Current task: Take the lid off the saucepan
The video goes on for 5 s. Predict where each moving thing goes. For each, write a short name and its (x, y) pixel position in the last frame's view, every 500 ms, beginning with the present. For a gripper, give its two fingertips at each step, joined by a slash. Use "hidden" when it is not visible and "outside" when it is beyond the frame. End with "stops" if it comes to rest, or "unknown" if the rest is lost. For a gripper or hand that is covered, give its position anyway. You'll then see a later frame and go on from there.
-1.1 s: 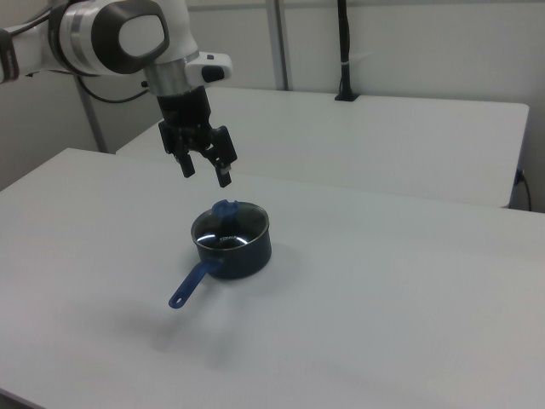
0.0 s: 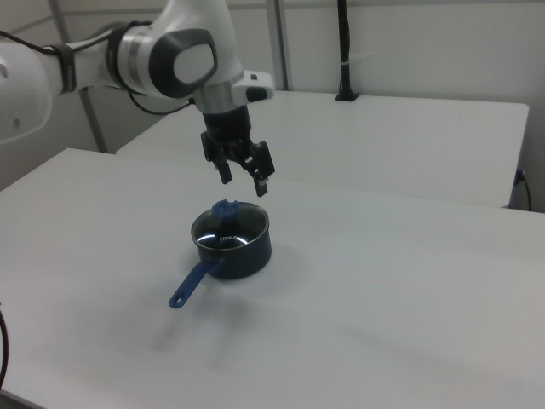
glass lid with blue knob: (230, 224) (230, 224) (230, 224) (230, 224) (233, 223) (235, 222) (199, 227) (162, 231) (130, 240) (114, 267) (111, 278)
robot gripper: (227, 181)/(261, 194) (216, 189)/(250, 199) (209, 197)/(242, 205) (207, 204)/(239, 211) (214, 205)/(239, 210) (221, 205)/(240, 209) (184, 210)/(204, 213) (146, 214)/(169, 218) (114, 223)/(137, 227) (99, 253)/(122, 255) (96, 253)/(122, 254)

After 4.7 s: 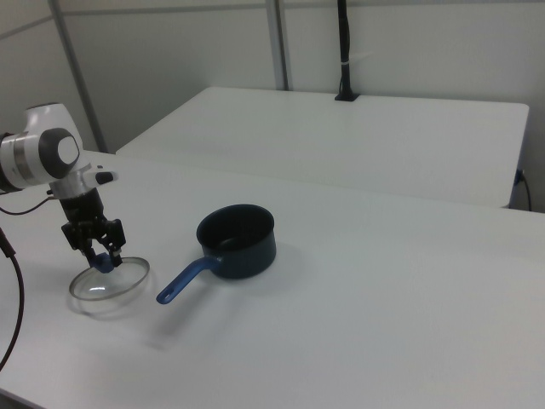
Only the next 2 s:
robot gripper: (94, 263)/(117, 264) (98, 247)/(125, 248) (102, 231)/(133, 232) (127, 214)/(162, 216) (183, 195)/(221, 202)

